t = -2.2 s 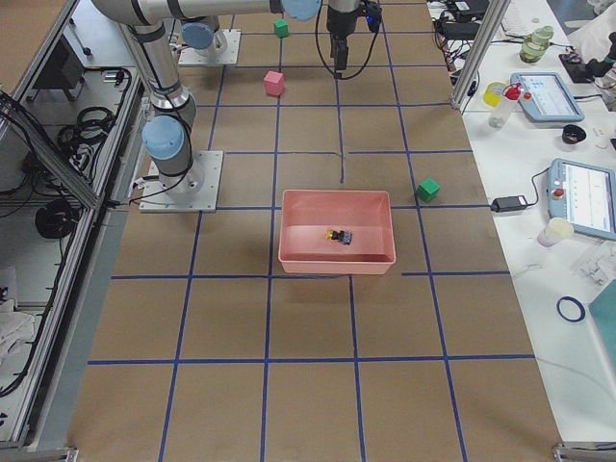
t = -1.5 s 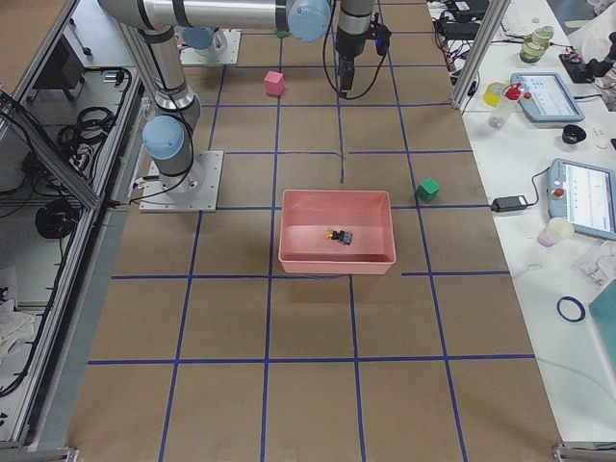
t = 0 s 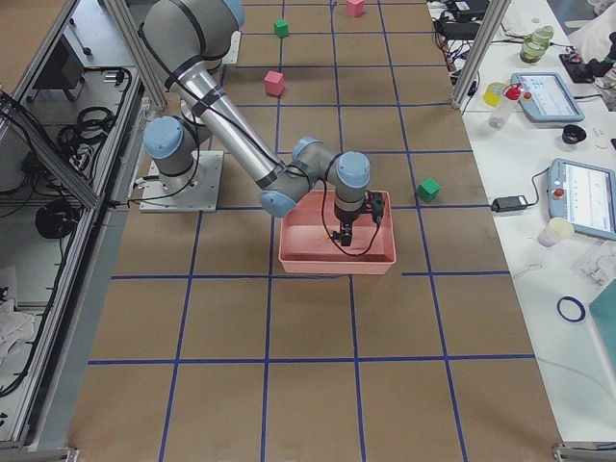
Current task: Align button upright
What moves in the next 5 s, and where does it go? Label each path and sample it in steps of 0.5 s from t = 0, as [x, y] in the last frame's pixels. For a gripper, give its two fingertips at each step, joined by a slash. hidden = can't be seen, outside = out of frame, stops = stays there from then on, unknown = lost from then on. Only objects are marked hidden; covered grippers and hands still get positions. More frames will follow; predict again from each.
yellow-capped push button: [339, 236] [339, 236] [339, 236] [339, 236] [345, 232] [356, 205] [366, 168] [365, 110] [353, 101] [342, 91] [336, 90]
robot's right gripper: [344, 219]/[344, 244] [342, 222]/[342, 246] [338, 223]/[339, 247] [337, 225]/[339, 247] [343, 230]/[344, 242] [356, 211]/[358, 223] [367, 167]/[370, 178] [364, 109]/[367, 118] [346, 84]/[350, 91] [336, 86]/[340, 93] [334, 92]/[338, 98]

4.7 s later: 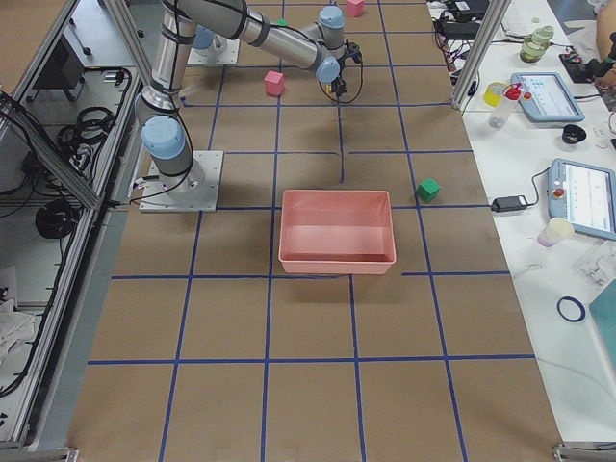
robot's left gripper: outside outside outside outside outside/[331, 1] outside/[330, 3] outside/[336, 4] [334, 1]/[335, 12] [335, 29]/[337, 41] [331, 55]/[333, 66] [332, 72]/[334, 83]
robot's right gripper: [335, 89]/[339, 96] [334, 93]/[338, 100] [330, 98]/[335, 104] [332, 88]/[341, 101] [344, 88]/[352, 103] [349, 83]/[353, 100] [351, 73]/[355, 91] [346, 68]/[350, 87] [344, 64]/[348, 82] stops

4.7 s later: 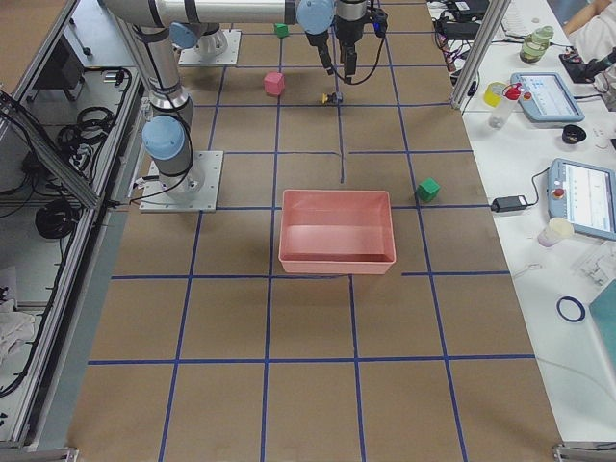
yellow-capped push button: [332, 98] [332, 98] [332, 98] [332, 98] [333, 97] [333, 93] [332, 91] [326, 92] [321, 94] stops
robot's left gripper: [331, 62]/[333, 73] [332, 78]/[335, 89] [329, 90]/[333, 102] [327, 96]/[331, 105] [331, 98]/[332, 102] [332, 94]/[336, 98] [328, 93]/[334, 96] [322, 95]/[330, 96] [316, 95]/[324, 97] stops

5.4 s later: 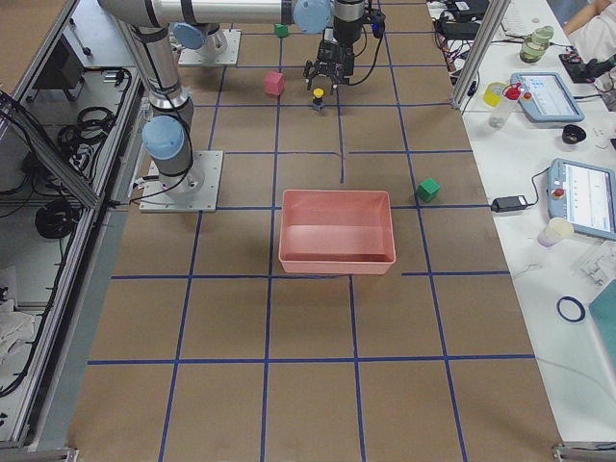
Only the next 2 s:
robot's left gripper: [311, 89]/[332, 94] [326, 73]/[347, 76] [330, 45]/[346, 53] [336, 10]/[342, 22] outside

